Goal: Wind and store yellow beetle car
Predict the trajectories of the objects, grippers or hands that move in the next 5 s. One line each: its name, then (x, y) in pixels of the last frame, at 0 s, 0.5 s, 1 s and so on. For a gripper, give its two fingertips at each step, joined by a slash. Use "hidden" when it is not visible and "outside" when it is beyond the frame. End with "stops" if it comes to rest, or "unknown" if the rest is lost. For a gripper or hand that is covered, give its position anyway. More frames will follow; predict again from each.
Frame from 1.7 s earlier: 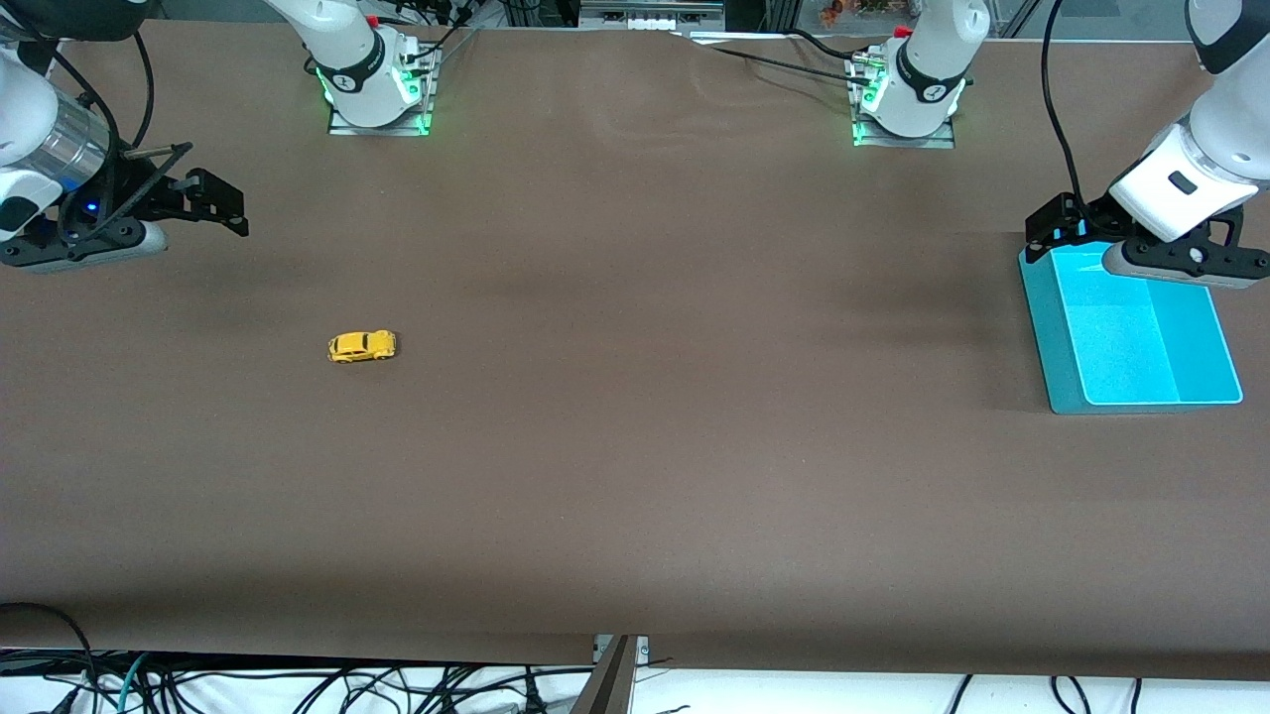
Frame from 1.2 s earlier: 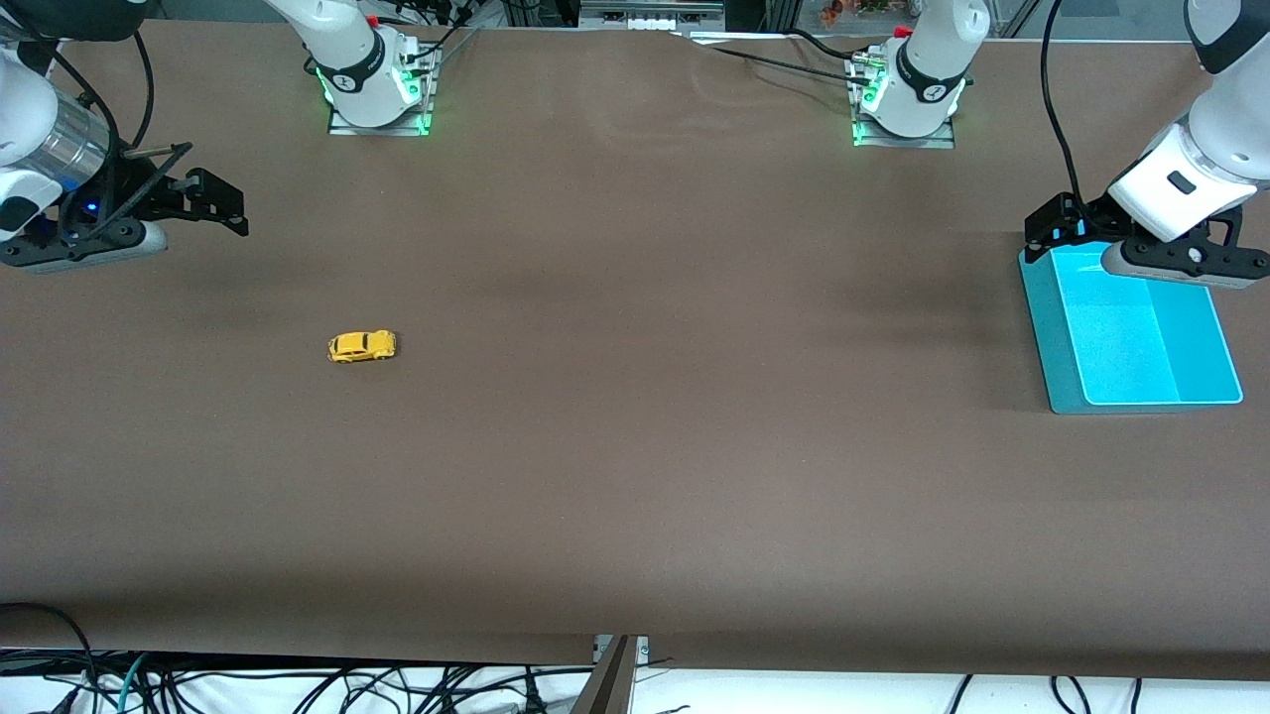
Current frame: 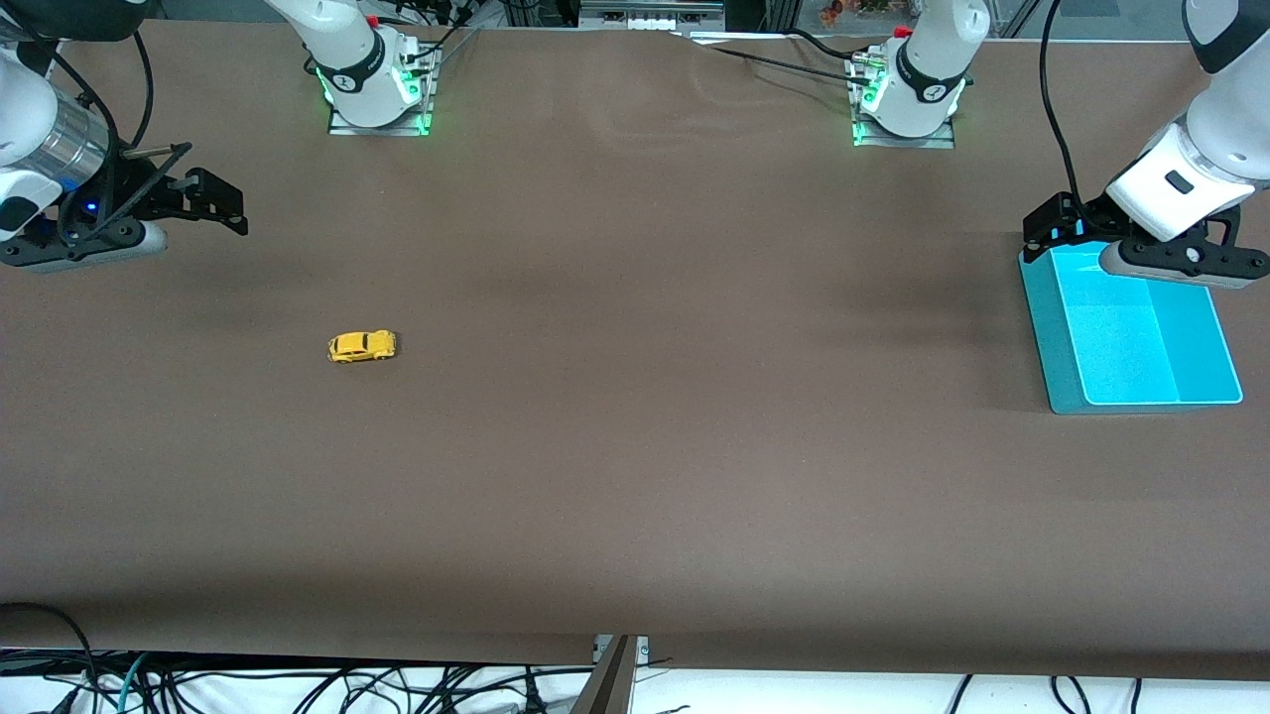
yellow beetle toy car: (363, 347) (363, 347) (363, 347) (363, 347) (363, 347) (363, 347) (363, 347) (363, 347) (358, 347) (341, 349) (320, 349)
robot's right gripper: (166, 241)/(240, 228) (168, 241)/(241, 227) (207, 265)/(275, 246) (273, 303)/(328, 269) (337, 367)/(355, 315) (346, 375)/(353, 326) (348, 369)/(354, 324) (352, 358)/(355, 336) (349, 358)/(352, 337) (330, 360)/(333, 338) (309, 361)/(311, 339)

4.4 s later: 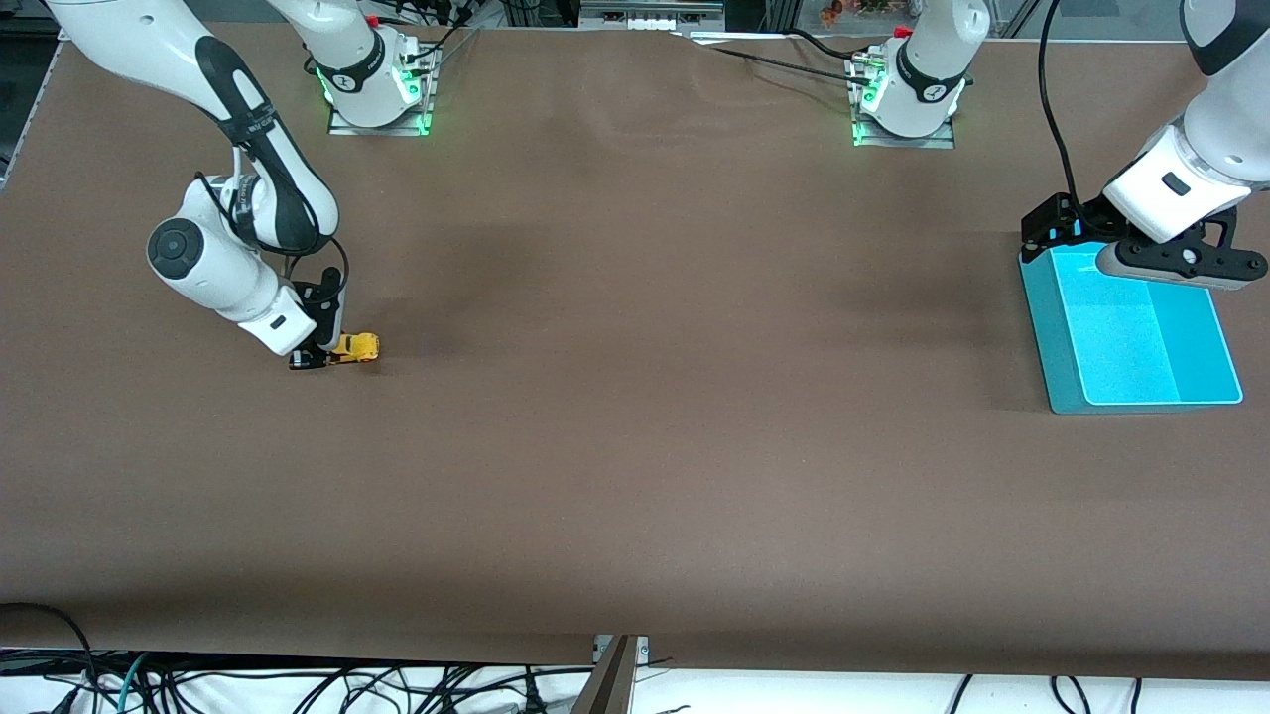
yellow beetle toy car: (345, 349) (325, 349) (294, 350) (294, 352) (321, 354) (431, 365) (726, 397) (991, 424) (1145, 438) (1213, 444) (1216, 444)
robot's left gripper: (1027, 255)/(1103, 265) (1028, 258)/(1105, 268) (1034, 257)/(1112, 267) (1033, 256)/(1110, 266) (1034, 256)/(1111, 266) (1043, 262)/(1119, 270) (1044, 262)/(1121, 270) (1043, 264)/(1119, 271) (1042, 265)/(1117, 273) (1051, 270)/(1126, 276) (1061, 282)/(1136, 288)
robot's right gripper: (335, 359)/(337, 338) (315, 360)/(318, 339) (287, 361)/(289, 340) (242, 361)/(246, 341) (236, 361)/(240, 337) (242, 393)/(246, 342) (242, 402)/(246, 347) (241, 408)/(247, 352) (236, 418)/(249, 360) (222, 412)/(238, 353) (202, 392)/(229, 332)

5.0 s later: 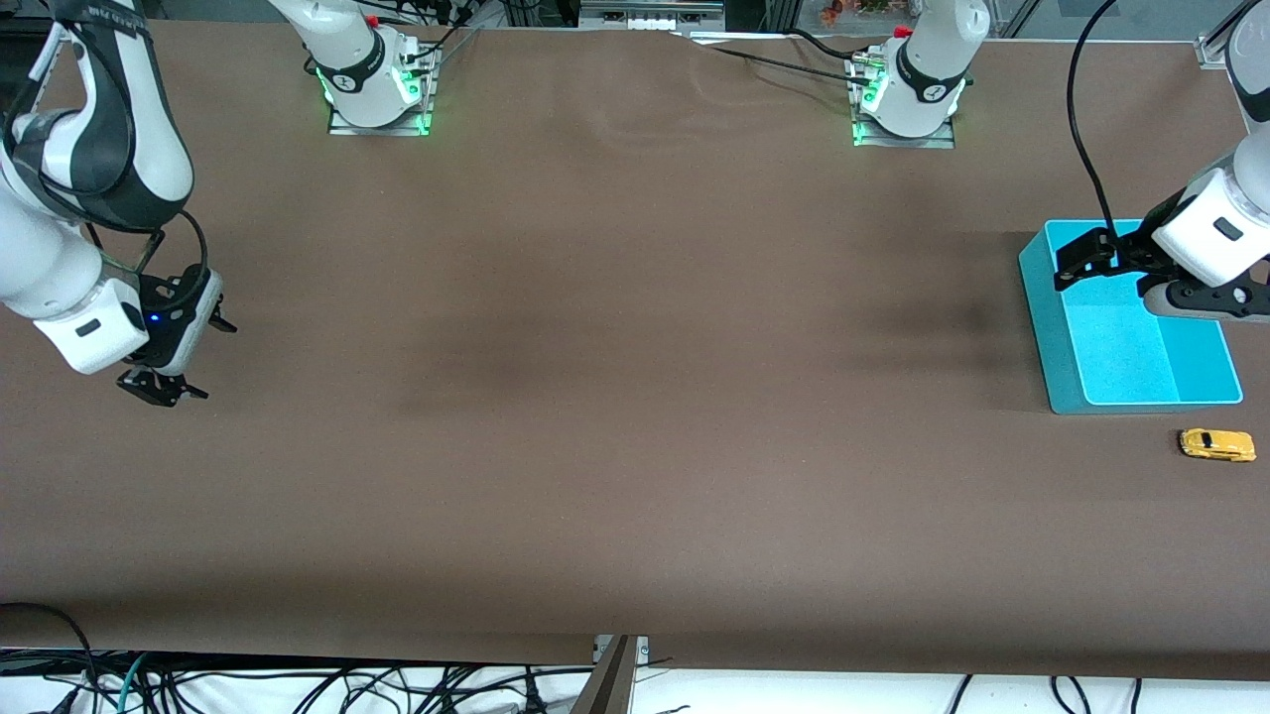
robot's left gripper: (1060, 282)/(1136, 288) (1102, 294)/(1176, 309) (1195, 311)/(1255, 344) (1238, 335)/outside outside outside (1263, 387)/outside (1244, 400)/outside (1230, 413)/(1259, 464) (1214, 415)/(1242, 465) (1218, 432)/(1232, 457)
robot's right gripper: (202, 393)/(229, 333) (190, 342)/(238, 287) (222, 290)/(288, 256) (202, 271)/(269, 261) (199, 262)/(265, 260) (199, 271)/(271, 267) (211, 290)/(282, 285) (227, 322)/(297, 315) stops

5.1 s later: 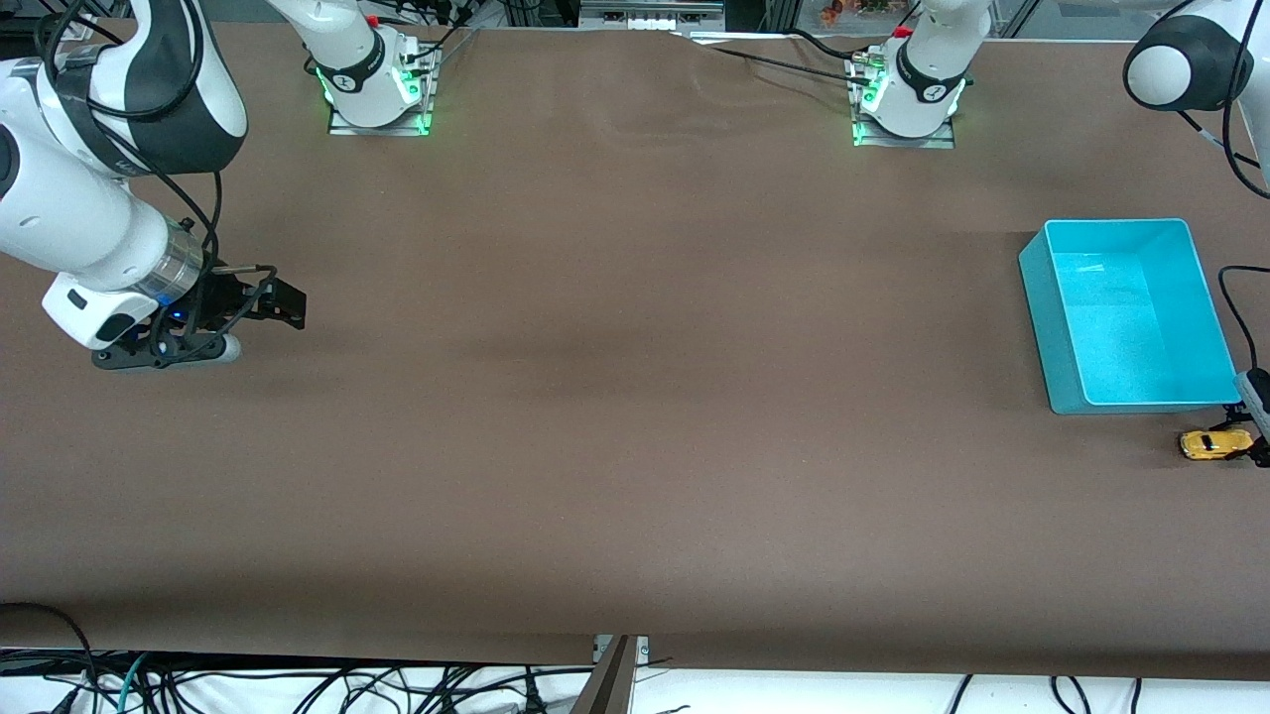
yellow beetle toy car: (1216, 444) (1256, 452) (1268, 427) (1256, 383) (1192, 342) (1126, 316) (1101, 304) stops
robot's left gripper: (1219, 433)/(1233, 457) (1256, 440)/outside outside outside (1198, 330)/(1203, 357) (1127, 303)/(1133, 327) (1111, 290)/(1118, 321) (1173, 276)/(1182, 331) (1200, 289)/(1219, 355) (1101, 298)/(1146, 358) (1067, 274)/(1143, 299)
robot's right gripper: (228, 329)/(298, 322) (228, 329)/(298, 322) (229, 329)/(299, 322) (210, 295)/(283, 288) (166, 264)/(240, 260) (175, 265)/(249, 259) (177, 266)/(251, 261) (176, 266)/(250, 261) (164, 274)/(240, 266) (152, 266)/(230, 256) (152, 264)/(231, 252)

